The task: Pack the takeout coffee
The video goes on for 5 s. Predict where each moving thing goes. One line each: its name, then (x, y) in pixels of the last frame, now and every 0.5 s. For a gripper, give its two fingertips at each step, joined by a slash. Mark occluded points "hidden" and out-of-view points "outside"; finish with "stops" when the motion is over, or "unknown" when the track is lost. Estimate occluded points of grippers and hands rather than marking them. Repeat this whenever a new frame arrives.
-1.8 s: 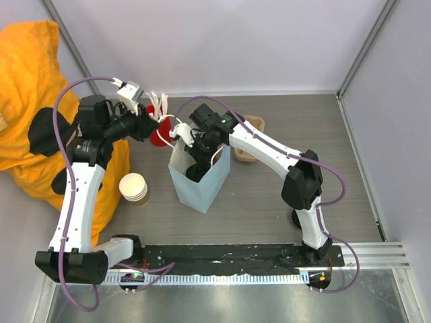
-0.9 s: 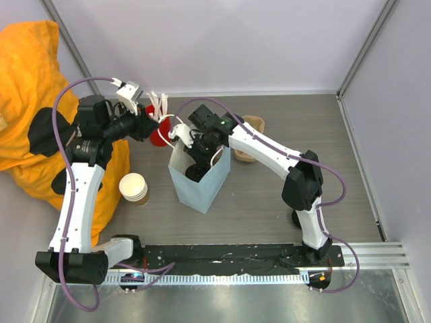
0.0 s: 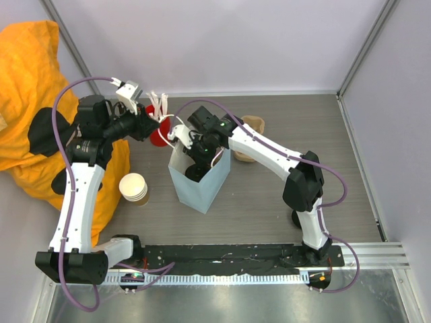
robot's left gripper: (157, 122)/(159, 123) (156, 122)/(159, 123) (155, 121)/(159, 123) (155, 121)/(159, 123) (154, 121)/(158, 123) (153, 121)/(159, 123) (153, 120)/(159, 124) (151, 119)/(162, 125) (150, 118)/(164, 125) (140, 98)/(162, 111) (122, 86)/(150, 94)
robot's right gripper: (200, 166)/(200, 165) (200, 166)/(200, 165) (200, 166)/(200, 165) (199, 167)/(200, 163) (198, 171)/(201, 160) (200, 173)/(205, 155) (201, 169)/(205, 150) (200, 161)/(202, 139) (202, 159)/(204, 135) (216, 143)/(221, 118) (240, 118)/(253, 97)

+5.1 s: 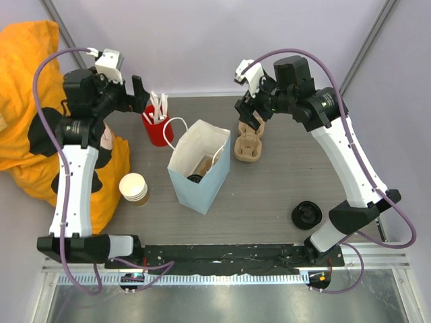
white wrapped straw: (150, 121) (150, 121) (150, 121) (150, 121) (149, 121) (147, 120) (142, 112) (133, 92) (139, 73) (186, 82) (214, 123)
robot's left gripper: (121, 88)/(148, 94) (126, 101)/(151, 101) (133, 107)/(153, 105) (129, 107)/(145, 105) (134, 109)/(144, 108) (140, 108)/(141, 108) (139, 102)/(141, 102) (122, 71)/(123, 70) (126, 52)/(128, 52) (185, 63)/(186, 64) (217, 108)/(218, 109)
robot's right gripper: (241, 118)/(254, 97) (246, 114)/(261, 95) (247, 114)/(261, 96) (246, 115)/(260, 96) (245, 116)/(258, 98) (244, 116)/(258, 98) (244, 116)/(257, 99) (245, 116)/(259, 98) (252, 116)/(271, 97) (258, 110)/(278, 92) (260, 111)/(280, 94)

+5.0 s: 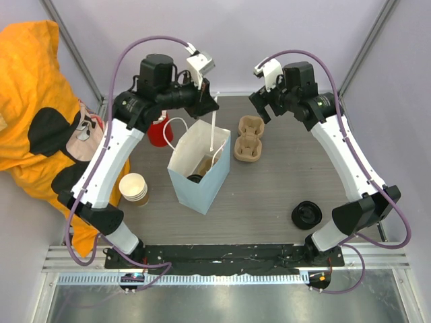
white wrapped straw: (214, 122) (213, 139) (215, 141) (211, 149) (205, 151) stops
robot's left gripper: (217, 104)/(218, 105) (217, 122)/(218, 123) (219, 126)/(220, 126) (215, 121)/(225, 128) (203, 82)/(223, 99) (144, 84)/(170, 98) (154, 100)/(175, 115) (161, 115)/(176, 129) (163, 121)/(173, 130) (165, 125)/(172, 131) (166, 126)/(169, 129)
robot's right gripper: (260, 111)/(281, 94) (259, 113)/(279, 96) (259, 114)/(280, 97) (259, 114)/(279, 97) (256, 116)/(276, 98) (240, 121)/(255, 102) (219, 129)/(230, 114) (225, 126)/(235, 106) (245, 139)/(242, 113) (235, 153)/(229, 134) (223, 148)/(220, 140)

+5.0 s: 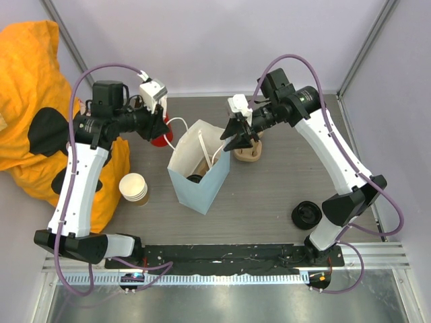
light blue paper bag: (199, 167) (198, 166) (198, 164) (201, 164) (204, 162) (205, 162) (209, 161) (213, 160) (217, 159) stops
coffee cup with black lid: (195, 182) (193, 180) (189, 179) (189, 179) (190, 176) (191, 175) (193, 174) (197, 171) (200, 168) stops
white wrapped straw: (205, 151) (205, 150) (208, 149) (214, 150) (219, 149) (221, 149) (227, 153) hidden hidden hidden hidden
robot's left gripper: (166, 126)/(170, 129) (168, 125)/(168, 126) (171, 118)/(171, 119) (181, 116)/(182, 116) (186, 111)/(187, 111) (189, 110)/(189, 111) (196, 110)/(196, 110) (207, 109)/(207, 109) (215, 106)/(215, 106) (209, 99)/(221, 115) (149, 80)/(174, 99)
robot's right gripper: (224, 149)/(220, 139) (221, 144)/(221, 143) (220, 149)/(219, 148) (225, 152)/(225, 151) (227, 158)/(223, 145) (217, 148)/(217, 147) (222, 154)/(221, 153) (225, 159)/(225, 158) (226, 159)/(225, 157) (231, 160)/(228, 134) (263, 121)/(280, 92)

